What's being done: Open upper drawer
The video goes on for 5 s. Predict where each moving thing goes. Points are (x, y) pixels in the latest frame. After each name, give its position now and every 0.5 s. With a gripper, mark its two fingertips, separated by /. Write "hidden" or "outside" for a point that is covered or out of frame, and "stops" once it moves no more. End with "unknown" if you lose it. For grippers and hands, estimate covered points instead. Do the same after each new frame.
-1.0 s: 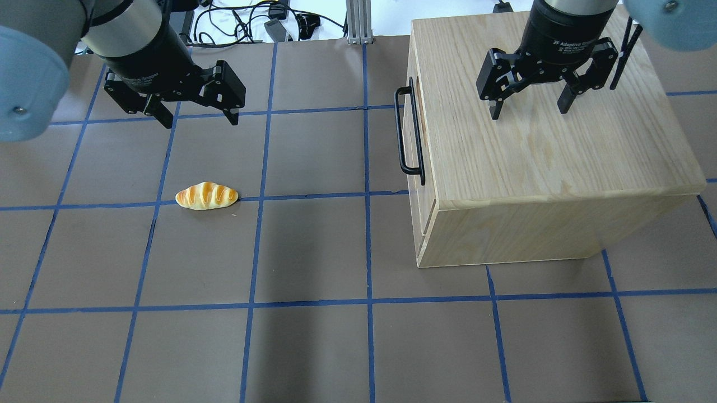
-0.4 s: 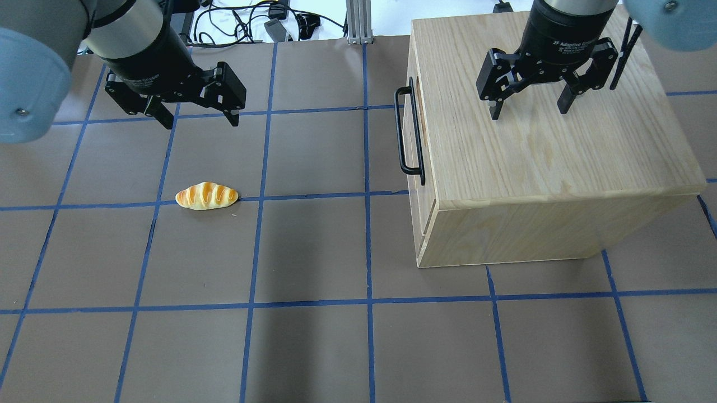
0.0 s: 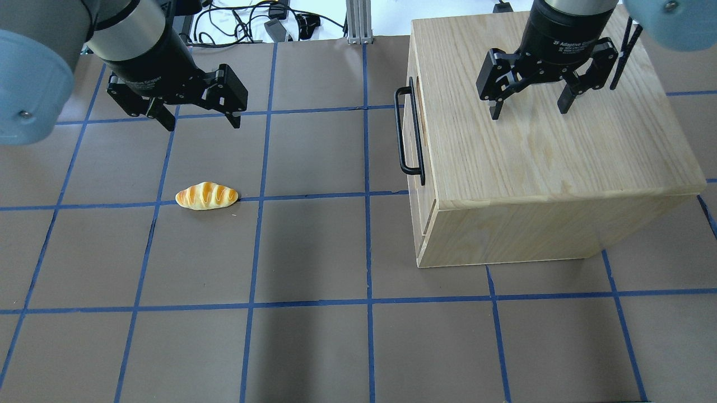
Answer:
wooden upper drawer with black handle: (484, 133) (484, 133) (484, 133) (484, 133) (484, 133) (484, 133) (455, 135) (415, 137) (374, 139) (361, 140) (361, 140)
robot's left gripper: (175, 126)/(235, 123) (182, 128)/(241, 125) (250, 129)/(303, 124) (324, 116)/(371, 106) (355, 131)/(400, 122) (356, 138)/(400, 131) (323, 138)/(365, 129) (272, 136)/(314, 126) (227, 139)/(270, 130) (178, 147)/(230, 142) (143, 142)/(202, 140)

